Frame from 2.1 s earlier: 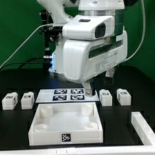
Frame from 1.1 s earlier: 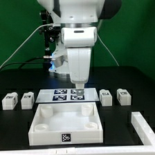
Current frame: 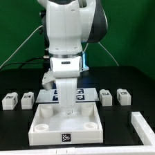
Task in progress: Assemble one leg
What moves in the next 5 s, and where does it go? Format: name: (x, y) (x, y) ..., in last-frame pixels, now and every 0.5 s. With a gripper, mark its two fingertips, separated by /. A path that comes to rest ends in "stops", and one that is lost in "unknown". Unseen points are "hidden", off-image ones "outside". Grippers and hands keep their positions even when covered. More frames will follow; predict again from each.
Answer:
white square tabletop: (66, 123) (66, 123) (67, 124) (74, 125) (88, 129) (102, 133) stops
robot gripper: (69, 116)/(69, 103) (69, 112)/(69, 107) (69, 111)/(69, 108) (75, 112)/(75, 109) (88, 115)/(87, 112) (101, 118)/(100, 116) (101, 120)/(100, 116) (100, 124)/(98, 113) (100, 126)/(97, 112) (102, 116)/(108, 103) (112, 103)/(130, 93)

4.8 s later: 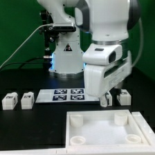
white table leg with markers: (124, 97) (124, 97) (124, 97) (124, 97) (124, 97) (124, 97) (125, 97) (126, 97) (124, 89) (119, 78) (122, 75)
robot gripper: (105, 107)/(118, 95) (122, 98)/(149, 91) (121, 92)/(149, 89) (118, 90)/(144, 89) (115, 94)/(140, 93) (115, 98)/(140, 97) (120, 98)/(134, 97) (121, 98)/(132, 97) (119, 91)/(130, 89) (114, 81)/(127, 78) (115, 74)/(129, 72)

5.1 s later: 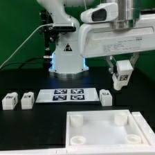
white table leg with markers: (123, 75) (124, 80) (125, 86) (129, 101) (132, 115) (134, 121) (136, 122) (134, 123) stops
robot gripper: (115, 73)/(130, 71) (115, 77)/(132, 74) (116, 82)/(133, 78) (119, 97)/(137, 93) (123, 112)/(141, 108) (125, 118)/(143, 114) (126, 118)/(145, 115) (119, 120)/(151, 112) (116, 116)/(151, 108) (115, 105)/(148, 99) (115, 111)/(153, 104)

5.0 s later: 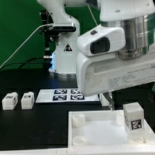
robot gripper: (115, 111)/(153, 104) (119, 119)/(154, 110) (125, 116)/(146, 114) (124, 111)/(142, 117) (127, 110)/(140, 118) (120, 111)/(147, 119) (117, 116)/(154, 115) (123, 116)/(147, 114) (124, 114)/(142, 116) (129, 112)/(139, 120) (128, 110)/(142, 123)

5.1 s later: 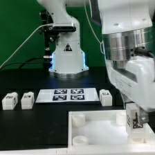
robot gripper: (128, 109)/(143, 124) (122, 113)/(151, 119) (122, 117)/(154, 115) (128, 116)/(147, 116) (126, 115)/(143, 120) (132, 113)/(142, 124) (126, 110)/(148, 125) (121, 116)/(154, 119) (120, 118)/(152, 118) (126, 117)/(143, 121) (131, 116)/(140, 124)

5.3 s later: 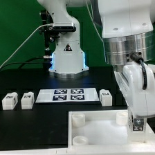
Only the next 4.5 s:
white table leg with markers: (137, 124) (137, 124) (137, 124) (135, 124) (135, 124) (136, 124) (136, 124) (136, 124) (136, 124) (132, 124)
robot gripper: (134, 116)/(138, 126) (127, 115)/(150, 124) (118, 118)/(153, 120) (119, 119)/(147, 119) (125, 117)/(142, 121) (131, 116)/(137, 125) (130, 114)/(142, 127) (125, 114)/(149, 126) (118, 118)/(154, 121) (123, 120)/(141, 120)

